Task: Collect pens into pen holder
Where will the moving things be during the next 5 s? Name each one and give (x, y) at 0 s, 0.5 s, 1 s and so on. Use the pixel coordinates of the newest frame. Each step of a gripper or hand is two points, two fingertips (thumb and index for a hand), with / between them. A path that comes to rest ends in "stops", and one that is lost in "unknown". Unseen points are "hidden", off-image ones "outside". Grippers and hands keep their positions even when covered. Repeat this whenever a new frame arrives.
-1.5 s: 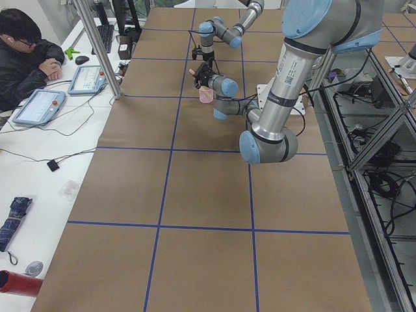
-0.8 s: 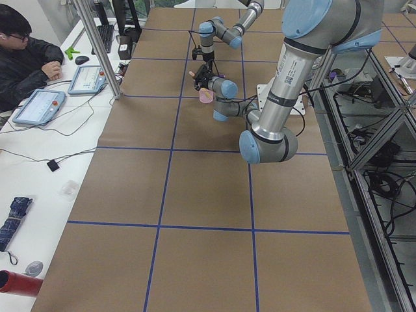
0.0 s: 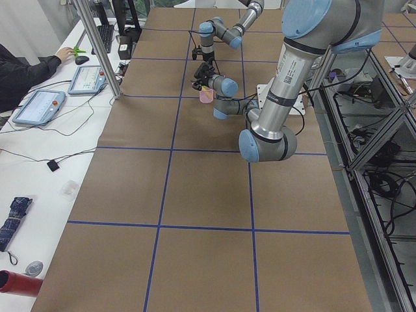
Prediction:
purple pen: hidden hidden hidden hidden hidden hidden hidden (185, 50) (190, 57) (197, 67) (201, 74)
robot's left gripper: (192, 80)/(199, 70) (192, 81)/(201, 68) (192, 80)/(201, 68) (192, 80)/(201, 68) (192, 80)/(201, 68) (192, 79)/(200, 67) (185, 82)/(194, 70) (169, 104)/(177, 91) (156, 129)/(163, 113) (154, 133)/(161, 117) (154, 134)/(161, 118)
robot's right gripper: (211, 79)/(212, 74) (211, 79)/(212, 75) (211, 79)/(212, 75) (212, 79)/(212, 76) (212, 79)/(212, 77) (211, 78)/(211, 77) (195, 63)/(195, 63) (182, 51)/(182, 51) (188, 60)/(187, 60) (195, 67)/(194, 67) (200, 74)/(199, 74)

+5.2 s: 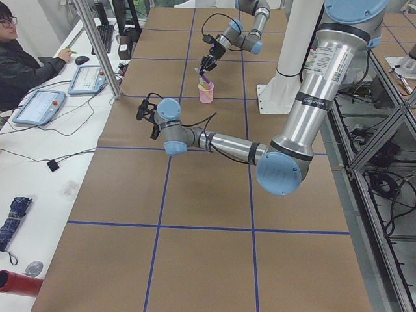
purple pen: (203, 77) (204, 82) (205, 87) (207, 92) stops
green plastic tool: (70, 52) (70, 52) (70, 52) (70, 52) hidden hidden hidden hidden hidden (12, 18) (10, 19)
human hand on the right: (71, 54)/(72, 50) (71, 54)/(72, 50) (70, 54)/(72, 50) (70, 54)/(71, 50) (69, 53)/(70, 48) (68, 52)/(68, 47) (67, 51)/(66, 45) (49, 41)/(47, 33) (30, 31)/(29, 22) (17, 24)/(15, 15) (15, 25)/(12, 15)
robot's left gripper: (154, 134)/(161, 118) (154, 136)/(161, 120) (154, 138)/(161, 121) (153, 138)/(159, 121) (141, 148)/(149, 131) (123, 179)/(133, 161) (121, 197)/(131, 179) (128, 213)/(139, 194) (143, 211)/(153, 191) (154, 213)/(164, 193) (166, 231)/(174, 209)
robot's right gripper: (201, 76)/(199, 75) (201, 78)/(200, 77) (201, 79)/(200, 78) (204, 78)/(198, 74) (202, 71)/(196, 66) (195, 53)/(194, 45) (195, 46)/(196, 37) (191, 34)/(191, 26) (192, 16)/(193, 9) (198, 6)/(198, 1) (202, 5)/(203, 0)

